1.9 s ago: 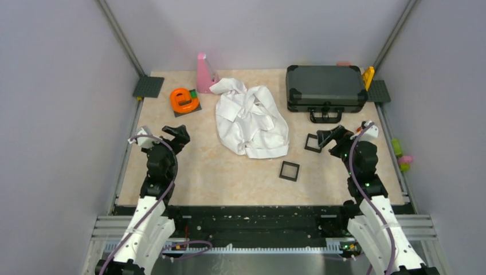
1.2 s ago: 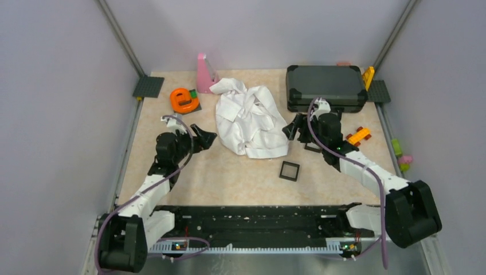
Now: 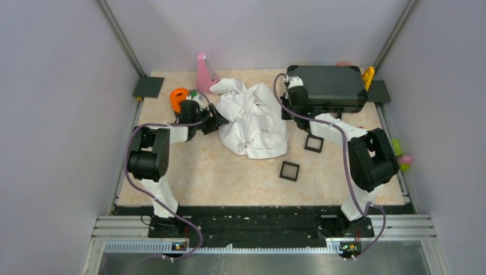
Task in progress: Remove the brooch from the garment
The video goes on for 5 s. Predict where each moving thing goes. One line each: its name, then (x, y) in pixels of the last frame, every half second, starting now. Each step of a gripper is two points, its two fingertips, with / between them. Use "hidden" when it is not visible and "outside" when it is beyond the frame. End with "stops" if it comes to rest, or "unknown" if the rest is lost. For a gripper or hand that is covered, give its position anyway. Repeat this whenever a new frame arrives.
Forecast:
white shirt: (251, 119) (257, 117) (267, 115) (261, 119) (254, 116) (248, 104) (238, 122) (226, 125) (222, 120) (217, 113) (210, 118)
robot's left gripper: (219, 127)/(228, 122) (219, 129)/(228, 125) (231, 96)/(246, 105) (256, 88)/(268, 101) (257, 61)/(257, 61) (240, 48)/(240, 48) (221, 92)/(221, 92) (205, 85)/(205, 85) (203, 81)/(203, 81) (186, 72)/(186, 72) (183, 71)/(183, 71)
robot's right gripper: (282, 110)/(283, 110) (291, 83)/(292, 83) (277, 77)/(277, 76) (268, 86)/(269, 86) (268, 57)/(268, 57) (266, 54)/(275, 47) (263, 130)/(275, 119) (244, 141)/(251, 130) (224, 129)/(225, 128) (234, 75)/(234, 75) (235, 146)/(246, 131)

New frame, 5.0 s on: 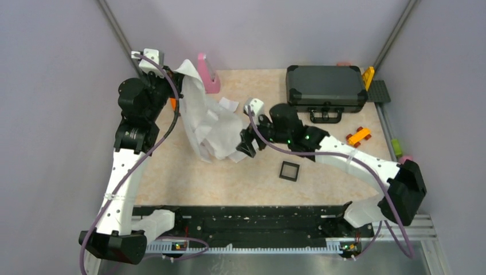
white shirt: (210, 118) (207, 117) (206, 117) (207, 118) (215, 107) (217, 69) (225, 83) (243, 90) (239, 91) (241, 148) (234, 154)
small gold brooch: hidden hidden hidden hidden hidden (260, 54) (253, 81) (243, 88) (233, 100) (222, 148) hidden
robot's left gripper: (183, 71)/(183, 71) (183, 70)/(183, 70) (183, 71)/(183, 71) (180, 70)/(180, 70) (175, 62)/(175, 62) (134, 24)/(134, 24) (148, 34)/(148, 34) (217, 6)/(217, 6) (222, 2)/(222, 2) (209, 80)/(209, 80) (178, 98)/(195, 93)
robot's right gripper: (236, 147)/(247, 132) (232, 158)/(244, 145) (198, 154)/(213, 145) (206, 149)/(206, 149) (249, 106)/(249, 105) (284, 41)/(285, 41) (274, 84)/(274, 84) (241, 100)/(241, 99) (240, 103)/(240, 103) (229, 156)/(229, 156) (216, 174)/(224, 168)

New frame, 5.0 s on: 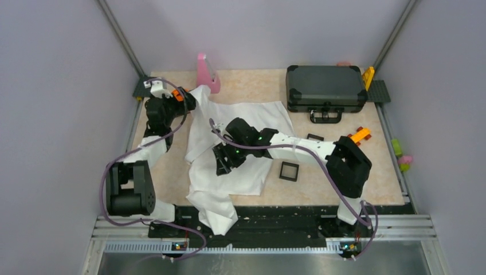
white shirt: (234, 154) (234, 154) (234, 154) (234, 154) (234, 154) (234, 154) (234, 153) (236, 151) (246, 140) stops
robot's left gripper: (176, 98)/(194, 94) (160, 113)/(178, 104) (203, 135)/(220, 136) (214, 135)/(215, 136) (186, 125)/(186, 125) (205, 133)/(217, 133) (207, 136)/(216, 137) (199, 134)/(199, 134) (185, 123)/(185, 123) (217, 141)/(230, 140) (220, 139)/(228, 140)
robot's right gripper: (218, 173)/(226, 166) (254, 146)/(267, 142) (265, 141)/(278, 139) (271, 141)/(275, 141) (276, 116)/(291, 116) (259, 138)/(274, 136) (267, 136)/(267, 136) (275, 133)/(275, 133) (274, 82)/(280, 82) (268, 124)/(282, 122) (265, 143)/(279, 140)

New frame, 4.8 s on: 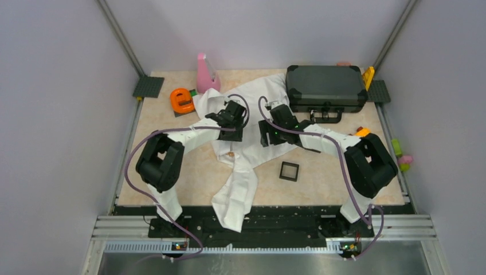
white shirt: (248, 137) (245, 137) (239, 136) (237, 135) (237, 135) (237, 135) (238, 136) stops
small gold brooch: (231, 154) (218, 154) (223, 154) (226, 154) (226, 154) (226, 154) (227, 145) (228, 140) (228, 141) (230, 141) (234, 141)
robot's left gripper: (225, 137)/(236, 138) (208, 141)/(208, 141) (181, 147)/(181, 147) (183, 144)/(195, 137) (199, 152)/(210, 149) (189, 149)/(201, 146) (193, 145)/(203, 144) (217, 147)/(225, 156) (227, 143)/(231, 151) (226, 140)/(230, 147) (230, 139)/(234, 145)
robot's right gripper: (262, 141)/(276, 138) (277, 142)/(282, 142) (287, 139)/(287, 139) (269, 137)/(277, 135) (227, 145)/(232, 143) (223, 153)/(228, 152) (227, 148)/(227, 148) (231, 139)/(231, 139) stops

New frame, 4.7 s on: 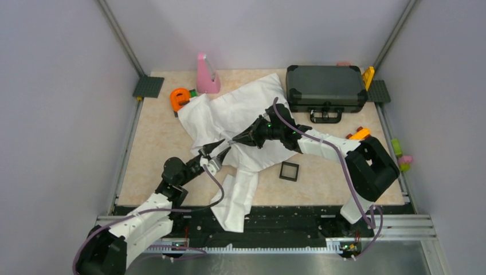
white shirt: (239, 137) (241, 138) (243, 139) (244, 140) (249, 145) stops
small gold brooch: (231, 141) (237, 140) (242, 139) (248, 138) (258, 132) (259, 131) (254, 134) (254, 127) (252, 131) stops
robot's left gripper: (226, 140)/(231, 147) (233, 139)/(235, 144) (234, 141)/(234, 141) (247, 138)/(247, 138) (257, 132)/(257, 132) (258, 132)/(258, 132) (257, 127)/(259, 138) (246, 126)/(249, 136) (248, 127)/(250, 134) (252, 132)/(253, 136) (254, 132)/(254, 132)
robot's right gripper: (233, 140)/(234, 140) (234, 139)/(234, 139) (238, 129)/(243, 138) (262, 133)/(266, 129) (262, 133)/(264, 126) (262, 132)/(262, 129) (259, 132)/(259, 132) (258, 128)/(258, 127) (256, 131)/(256, 130) (255, 133)/(256, 132) (253, 137)/(256, 124)

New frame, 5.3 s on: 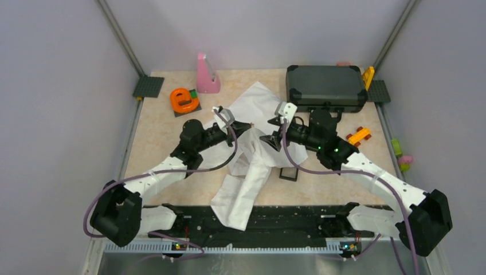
small gold brooch: (252, 125) (253, 112) (252, 103) (253, 104) (254, 106) (255, 106) (255, 105) (253, 107) (254, 110) stops
robot's left gripper: (251, 125)/(251, 125) (252, 109)/(252, 109) (248, 101)/(248, 101) (251, 102)/(251, 102) (252, 104)/(252, 104) (252, 105)/(252, 105) (252, 104)/(252, 104) (250, 102)/(250, 102) (252, 108)/(252, 108) stops
robot's right gripper: (260, 136)/(267, 122) (255, 130)/(264, 119) (264, 113)/(269, 107) (259, 111)/(261, 107) (253, 111)/(254, 109) (254, 109)/(254, 108) (251, 109)/(251, 108) (247, 108)/(247, 107) (254, 131)/(257, 122) (259, 123)/(262, 117) (258, 115)/(259, 113)

